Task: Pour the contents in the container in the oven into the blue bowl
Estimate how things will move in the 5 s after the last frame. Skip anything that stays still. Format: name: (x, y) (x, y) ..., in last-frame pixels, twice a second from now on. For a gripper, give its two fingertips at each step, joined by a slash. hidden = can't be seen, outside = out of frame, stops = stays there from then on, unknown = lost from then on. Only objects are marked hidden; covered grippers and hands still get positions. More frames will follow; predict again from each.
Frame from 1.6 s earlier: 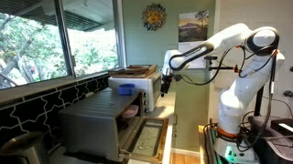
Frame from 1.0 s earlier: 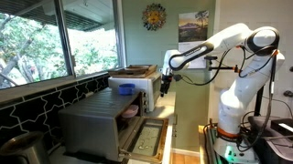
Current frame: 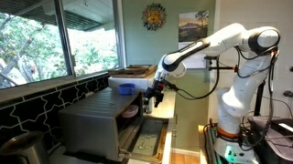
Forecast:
gripper: (155, 107)/(147, 105) (155, 109)/(146, 106) (150, 109)/(141, 104) (148, 113)/(140, 106) (146, 115)/(138, 107) (143, 116)/(135, 107) (138, 117)/(132, 108) (137, 117)/(131, 110) (134, 115)/(130, 110) (134, 114)/(132, 112) (135, 113)/(134, 111)

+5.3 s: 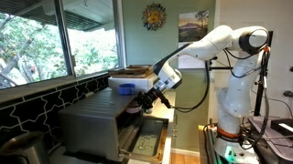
pink plastic bowl: (133, 108) (139, 107) (145, 103) (149, 98) (149, 94) (147, 84) (142, 76) (135, 75) (132, 75) stops
gripper: (137, 111)/(135, 109) (142, 111)/(140, 110) (151, 106)/(149, 105) (153, 102)/(152, 101) (152, 98)/(151, 96) (150, 88)/(149, 87) (145, 80)/(144, 78) (139, 77)/(138, 76) (137, 77)/(135, 76) (137, 77)/(135, 76) (136, 75)/(134, 75)

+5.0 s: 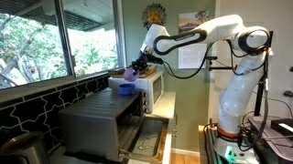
pink plastic bowl: (131, 75) (131, 75) (130, 73) (129, 71) (127, 68) (126, 66) (125, 67) (122, 69) (121, 73) (119, 77) (119, 82)
gripper: (136, 75)/(134, 75) (136, 74)/(134, 74) (135, 71)/(133, 72) (133, 68)/(131, 69) (131, 64)/(129, 65) (130, 62)/(128, 63) (129, 64)/(127, 65) (127, 68)/(125, 68) (124, 76)/(121, 75) (126, 81)/(124, 80) (124, 86)/(121, 85)

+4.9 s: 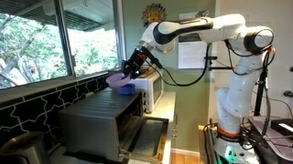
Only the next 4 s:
pink plastic bowl: (119, 81) (119, 86) (119, 92) (119, 97) stops
gripper: (125, 84)/(122, 82) (125, 93)/(122, 92) (127, 96)/(124, 95) (127, 98)/(124, 97) (130, 96)/(119, 93) (130, 88)/(116, 83) (135, 74)/(123, 70) (143, 68)/(134, 66) (143, 66)/(136, 65)

